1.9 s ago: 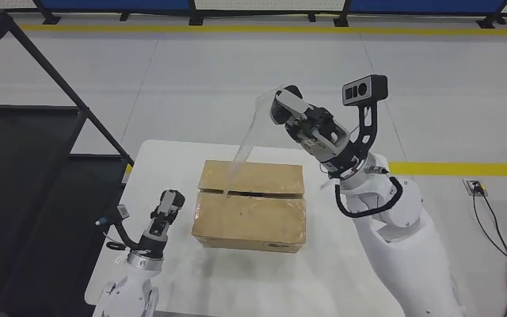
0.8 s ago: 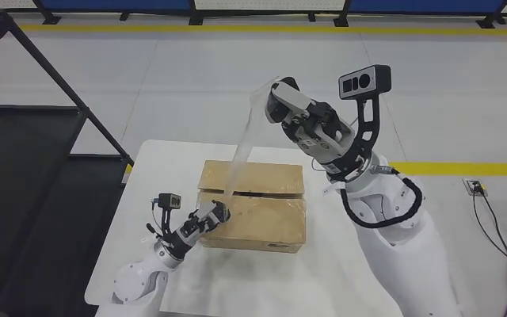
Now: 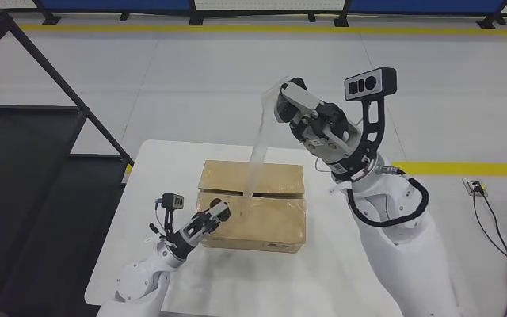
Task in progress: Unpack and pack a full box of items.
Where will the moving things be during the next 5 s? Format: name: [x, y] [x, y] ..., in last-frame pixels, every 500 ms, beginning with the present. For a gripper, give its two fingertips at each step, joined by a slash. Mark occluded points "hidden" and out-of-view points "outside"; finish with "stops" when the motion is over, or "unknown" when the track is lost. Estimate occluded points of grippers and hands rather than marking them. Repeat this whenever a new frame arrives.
clear tape strip: [258, 144] [257, 147] [264, 144] [249, 151] [236, 156] [240, 163] [243, 169] [244, 175] [243, 181] [242, 186] [243, 188]
robot's left gripper: [228, 202]/[226, 201] [246, 205]/[234, 202] [248, 207]/[248, 207] [215, 190]/[215, 190] [185, 188]/[185, 188] [180, 189]/[180, 189] [184, 187]/[184, 187] [174, 185]/[174, 185] [181, 189]/[181, 189] [174, 183]/[174, 183] [176, 184]/[176, 184]
robot's right gripper: [283, 85]/[283, 85] [283, 87]/[282, 88] [287, 85]/[286, 85] [285, 100]/[285, 100] [298, 118]/[297, 118] [299, 123]/[299, 124] [311, 141]/[311, 142] [313, 171]/[313, 172] [312, 178]/[312, 179] [310, 182]/[310, 182] [309, 185]/[309, 186]

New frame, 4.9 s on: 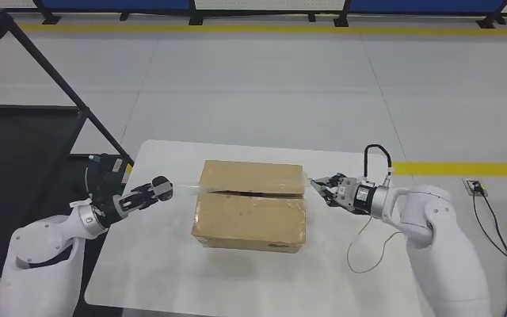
clear tape strip: [242, 187] [243, 193] [245, 193] [245, 195] [245, 196] [246, 194] [246, 192] [246, 194] stops
robot's left gripper: [173, 183]/[173, 183] [178, 187]/[178, 187] [182, 185]/[182, 185] [184, 185]/[184, 185] [184, 185]/[184, 185] [185, 184]/[185, 184] [183, 180]/[183, 180] [184, 181]/[184, 181] [185, 185]/[186, 185] stops
robot's right gripper: [310, 182]/[310, 182] [308, 195]/[308, 195] [308, 196]/[308, 196] [307, 199]/[307, 199] [309, 199]/[309, 200] [307, 197]/[307, 197] [308, 197]/[308, 197] [310, 203]/[310, 204] [309, 200]/[309, 200] stops

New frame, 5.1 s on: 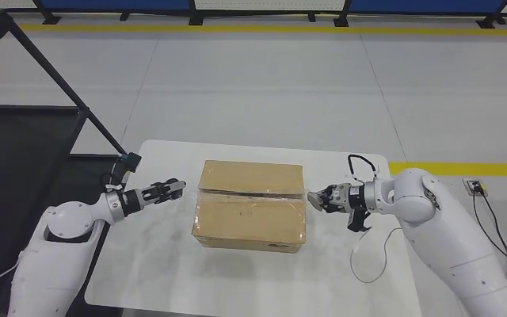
robot's left gripper: [181, 186]/[186, 182] [176, 176]/[180, 174] [167, 193]/[171, 191] [170, 202]/[175, 198] [180, 198]/[180, 198] [178, 189]/[178, 188] [179, 189]/[179, 189] [179, 192]/[182, 186] [164, 178]/[166, 171] [193, 187]/[193, 187] [208, 183]/[208, 183]

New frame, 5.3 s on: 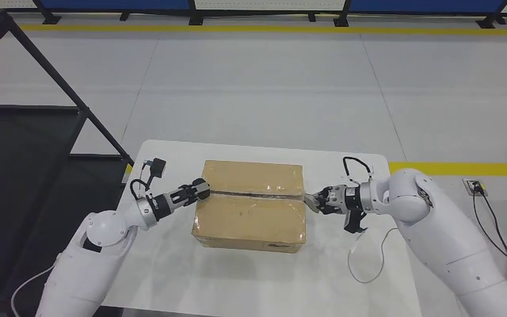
robot's left gripper: [210, 184]/[210, 184] [212, 183]/[212, 183] [213, 184]/[213, 184] [211, 179]/[211, 179] [202, 171]/[202, 171] [200, 170]/[200, 170] [194, 174]/[196, 166] [177, 168]/[168, 159] stops
robot's right gripper: [304, 201]/[304, 201] [304, 202]/[304, 203] [315, 187]/[307, 215] [333, 160]/[318, 203] [326, 163]/[315, 215] [317, 162]/[304, 215] [304, 158]/[292, 206] [292, 186]/[292, 213] [287, 180]/[292, 198] [286, 190]/[286, 190] [288, 191]/[288, 191]

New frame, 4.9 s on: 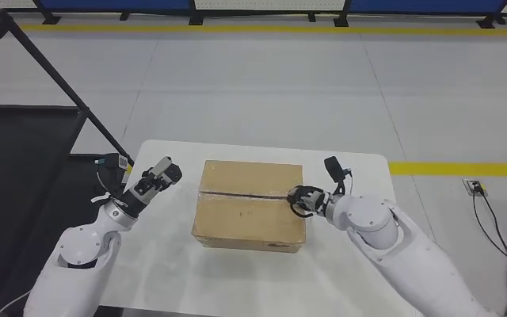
robot's left gripper: [177, 168]/[168, 159] [177, 168]/[168, 159] [177, 168]/[168, 159] [172, 168]/[164, 158] [153, 175]/[141, 163] [139, 185]/[127, 173] [145, 181]/[133, 169] [155, 174]/[146, 163] [160, 171]/[152, 159] [164, 169]/[157, 158] [167, 169]/[163, 157]
robot's right gripper: [289, 190]/[289, 191] [282, 193]/[282, 193] [266, 191]/[266, 192] [244, 189]/[244, 189] [221, 185]/[222, 186] [196, 188]/[196, 188] [200, 193]/[201, 193] [228, 192]/[228, 192] [266, 192]/[267, 192] [293, 191]/[293, 191] [305, 193]/[305, 193]

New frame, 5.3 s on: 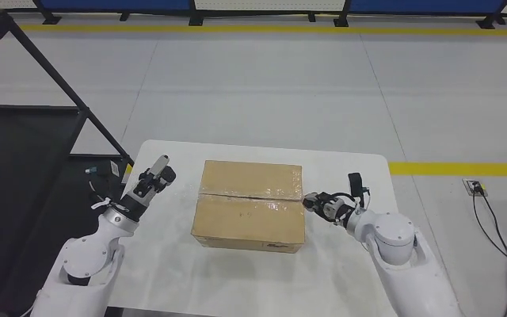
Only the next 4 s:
clear tape strip: [246, 196] [245, 196] [245, 196] [245, 196] [249, 197] [252, 197] [255, 197] stops
robot's left gripper: [169, 169]/[166, 157] [184, 169]/[182, 167] [167, 166]/[163, 156] [185, 182]/[185, 181] [196, 184]/[196, 184] [198, 186]/[198, 186] [205, 194]/[205, 194] [198, 187]/[198, 187] [184, 173]/[184, 173]
robot's right gripper: [305, 195]/[305, 195] [310, 192]/[310, 193] [317, 176]/[317, 177] [316, 178]/[316, 178] [312, 180]/[312, 180] [313, 181]/[313, 181] [314, 182]/[314, 183] [312, 183]/[312, 183] [318, 183]/[318, 183]

